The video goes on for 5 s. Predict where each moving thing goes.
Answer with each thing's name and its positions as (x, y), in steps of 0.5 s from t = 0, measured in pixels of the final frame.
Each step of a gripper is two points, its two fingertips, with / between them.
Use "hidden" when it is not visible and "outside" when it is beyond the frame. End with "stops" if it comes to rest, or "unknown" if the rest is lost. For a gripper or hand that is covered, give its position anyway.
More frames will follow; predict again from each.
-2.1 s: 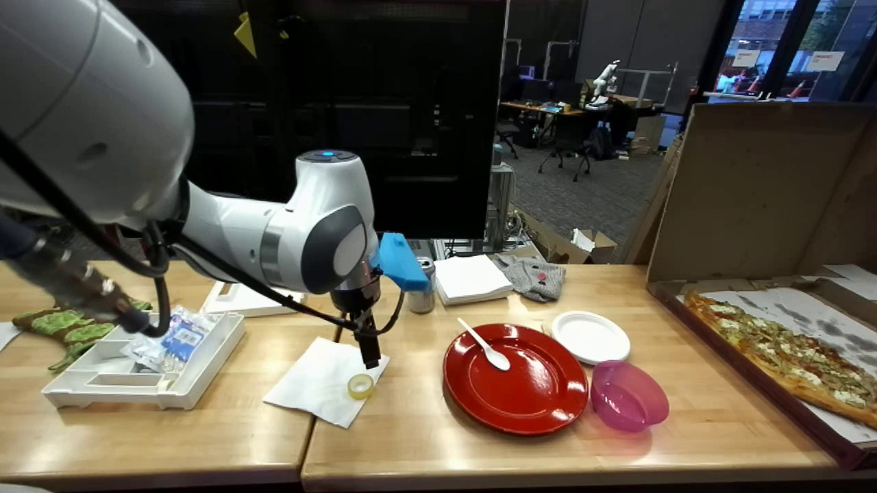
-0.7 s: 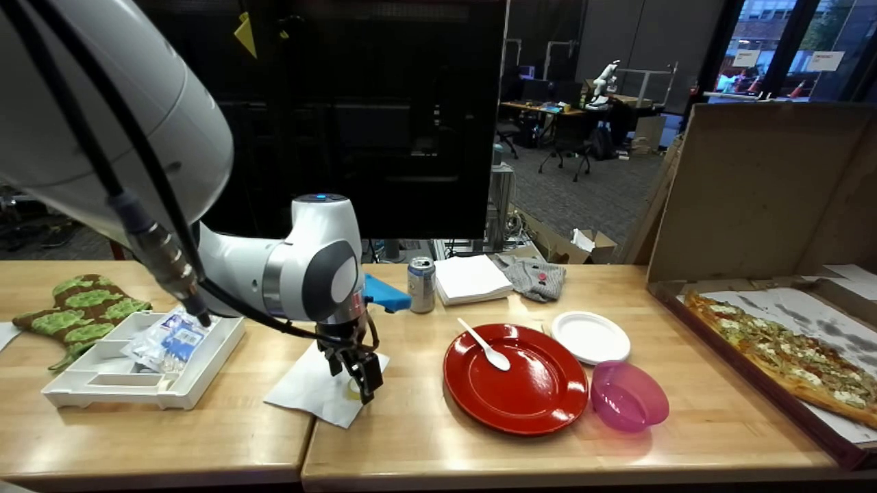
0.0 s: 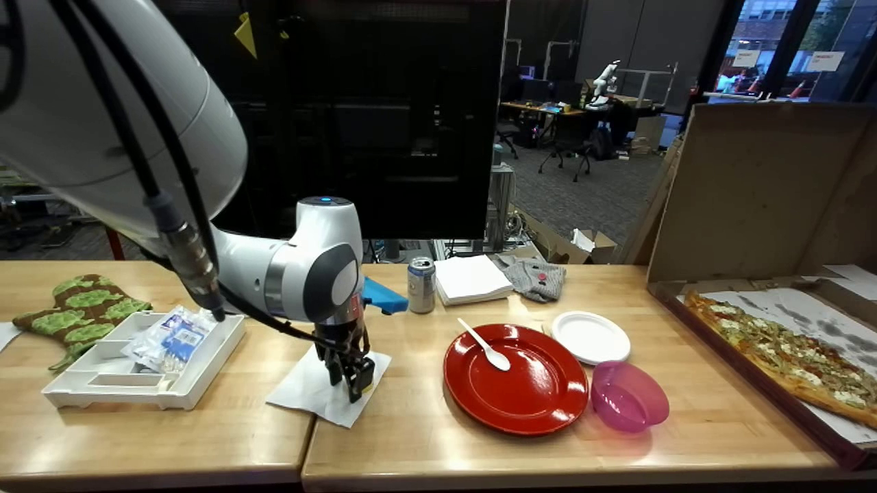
small tape roll: (362, 385) (369, 380) (371, 379) (378, 372) (387, 355) (394, 339) (389, 337) stops
white paper napkin: (329, 381) (340, 383) (344, 383) (351, 376) (362, 358) (370, 342) (362, 339) stops
gripper: (338, 383)/(356, 398) (350, 388)/(351, 389) (352, 389)/(353, 389) (357, 383)/(357, 384) (374, 362)/(374, 363) (374, 342)/(374, 343) (367, 331)/(367, 332) (363, 322)/(372, 335) (364, 313)/(380, 335) (374, 322)/(387, 343) (371, 322)/(384, 343)

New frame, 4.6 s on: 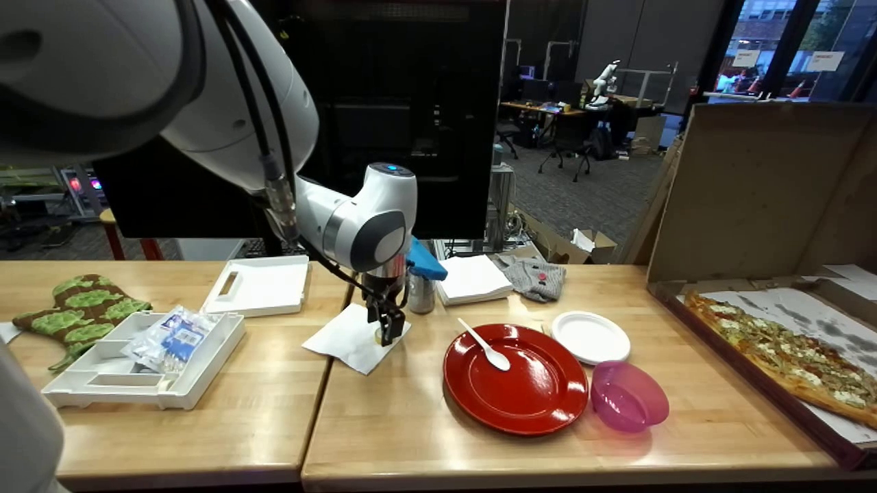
small tape roll: (385, 336) (385, 336) (385, 336) (385, 335) (385, 333) (384, 333) (381, 332) (381, 331) (405, 328) (442, 316) (474, 297)
gripper: (373, 323)/(386, 344) (371, 322)/(384, 342) (373, 322)/(386, 341) (375, 325)/(386, 344) (375, 329)/(386, 346) (377, 328)/(386, 342) (372, 327)/(381, 341) (370, 325)/(380, 341) (395, 323)/(403, 341) (434, 308)/(439, 328) (468, 287)/(470, 307)

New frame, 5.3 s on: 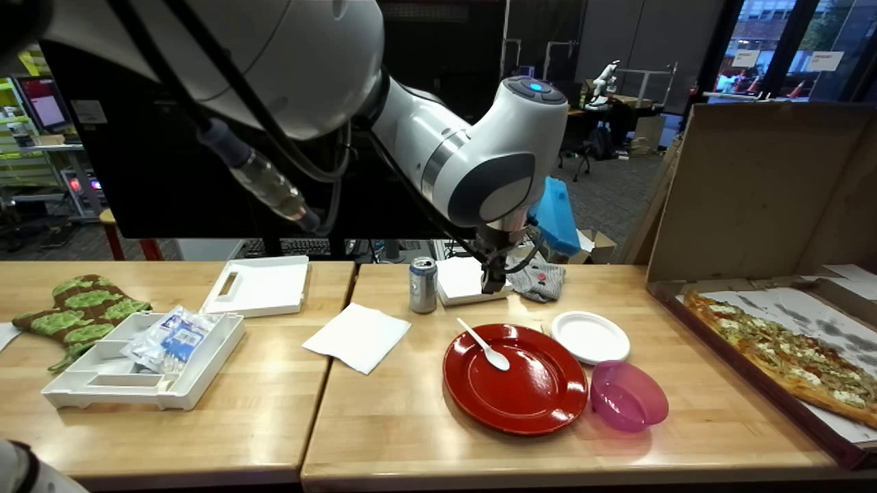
small tape roll: (492, 282) (547, 276) (605, 267) (638, 285) (629, 305) (617, 324) (618, 350) (622, 373) (627, 391) (632, 408) (632, 408)
gripper: (487, 272)/(487, 292) (541, 266)/(544, 287) (593, 255)/(599, 275) (627, 277)/(635, 298) (616, 297)/(624, 317) (605, 316)/(613, 336) (605, 342)/(612, 362) (609, 362)/(615, 383) (616, 357)/(625, 386) (626, 347)/(639, 386) (626, 354)/(634, 377)

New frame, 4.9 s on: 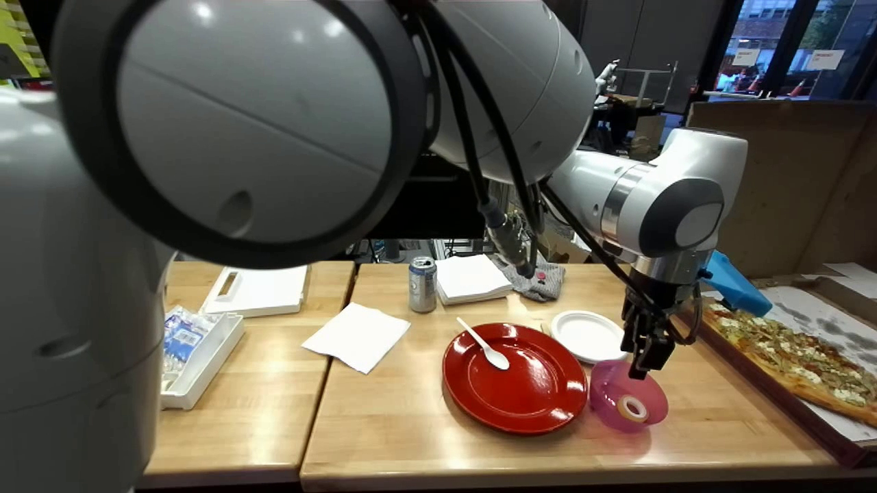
gripper: (627, 352)/(636, 378) (626, 362)/(627, 365) (618, 367)/(618, 368) (618, 381)/(618, 381) (626, 381)/(626, 381) (629, 365)/(629, 365) (625, 354)/(628, 362) (616, 331)/(626, 356) (601, 330)/(613, 362) (594, 345)/(606, 377) (592, 351)/(603, 383)

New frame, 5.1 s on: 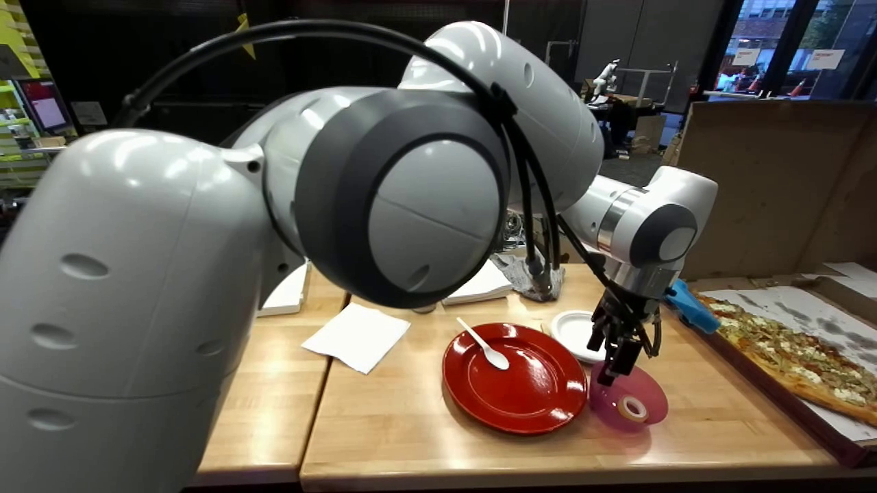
small tape roll: (632, 408) (615, 409) (598, 409) (604, 400) (628, 387) (614, 355) (589, 323) (585, 318) (599, 320) hidden hidden
pink plastic bowl: (629, 396) (619, 397) (608, 398) (616, 389) (639, 374) (621, 341) (593, 309) (590, 302) (606, 304) hidden hidden
red plate: (515, 378) (505, 373) (495, 368) (492, 367) (492, 367) (492, 367) (492, 367) (492, 367) (492, 367) hidden hidden
white plastic spoon: (485, 346) (474, 343) (463, 340) (460, 340) (460, 340) (460, 340) (460, 340) (460, 340) hidden hidden hidden
gripper: (592, 352)/(603, 383) (591, 366)/(596, 381) (594, 373)/(594, 374) (602, 364)/(603, 365) (623, 347)/(624, 349) (613, 324)/(614, 325) (564, 292)/(566, 293) (564, 288)/(566, 289) (584, 296)/(586, 297) (589, 306)/(591, 307) (581, 296)/(583, 297)

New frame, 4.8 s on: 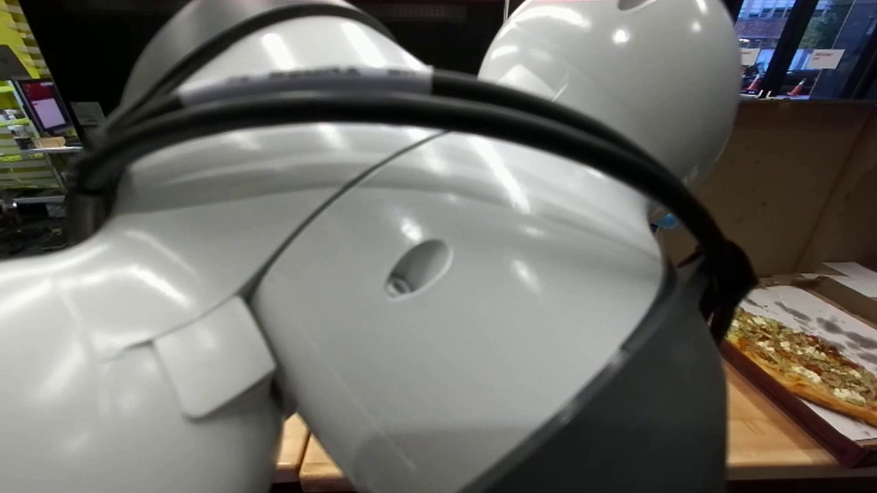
small tape roll: hidden hidden hidden hidden hidden hidden (588, 337) (580, 332) (570, 326) (570, 326) hidden
pink plastic bowl: hidden hidden hidden hidden hidden hidden (584, 331) (576, 327) (566, 322) (566, 322) hidden
red plate: hidden hidden hidden hidden hidden hidden (497, 374) (490, 370) (481, 364) (481, 364) hidden
gripper: (588, 302)/(589, 303) (571, 290)/(572, 291) (566, 288)/(568, 289) (560, 283)/(579, 295) (547, 273)/(585, 298) (515, 269)/(552, 292) (476, 267)/(513, 286) (455, 259)/(491, 274) (426, 268)/(460, 279) (371, 286)/(401, 290) (367, 290)/(396, 295)

